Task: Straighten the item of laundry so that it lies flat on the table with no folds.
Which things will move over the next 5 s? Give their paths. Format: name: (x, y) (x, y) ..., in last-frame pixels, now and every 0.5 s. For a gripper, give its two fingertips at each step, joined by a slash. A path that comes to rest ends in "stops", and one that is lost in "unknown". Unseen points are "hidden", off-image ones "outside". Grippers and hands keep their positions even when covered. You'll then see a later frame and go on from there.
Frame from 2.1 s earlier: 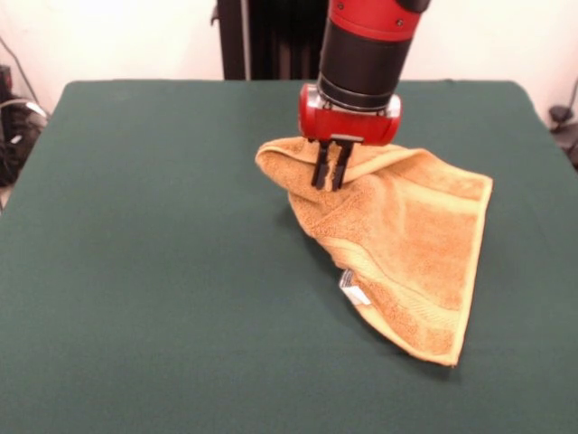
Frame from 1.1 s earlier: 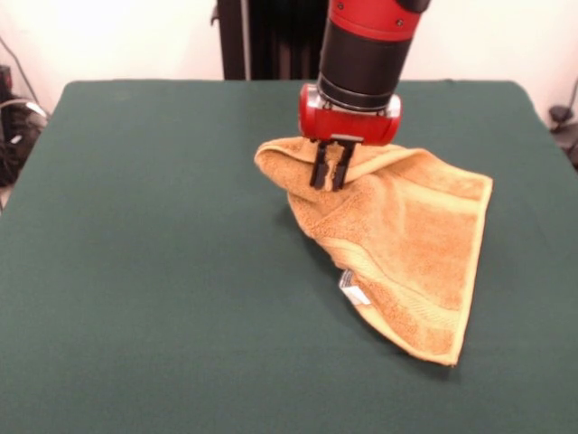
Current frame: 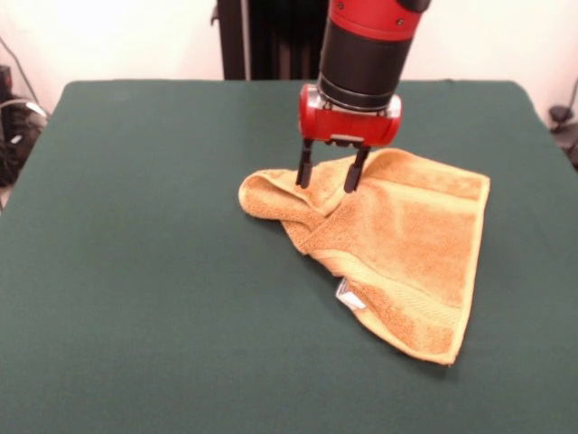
gripper: (345, 194)/(311, 190) (345, 194)/(310, 190) (345, 194)/(310, 190) (347, 192)/(312, 188) (353, 179)/(318, 175) (352, 169)/(317, 164) (346, 173)/(312, 168) (342, 181)/(308, 177) (340, 185)/(307, 181) (336, 188)/(304, 184) (326, 191)/(294, 186)

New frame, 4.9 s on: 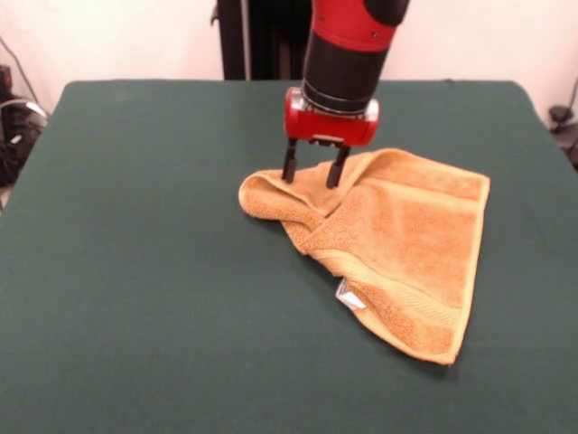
gripper: (327, 190)/(295, 185) (322, 196)/(291, 192) (322, 197)/(291, 192) (322, 197)/(291, 192) (322, 197)/(291, 192) (322, 197)/(291, 192) (314, 196)/(300, 194) (307, 195)/(307, 195) (307, 195)/(307, 195) (309, 194)/(309, 194) (323, 175)/(323, 175)

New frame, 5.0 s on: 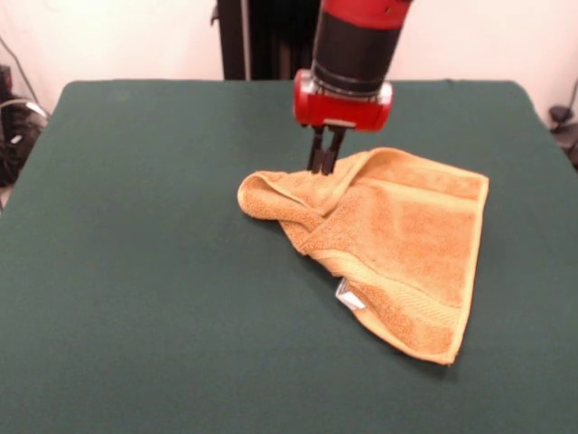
gripper: (323, 175)/(323, 175) (340, 154)/(340, 154) (333, 170)/(333, 170) (330, 197)/(330, 197) (320, 203)/(320, 203) (316, 198)/(316, 198) (336, 196)/(301, 190) (338, 192)/(302, 186) (341, 189)/(305, 183) (363, 188)/(327, 183) (362, 187)/(327, 182)

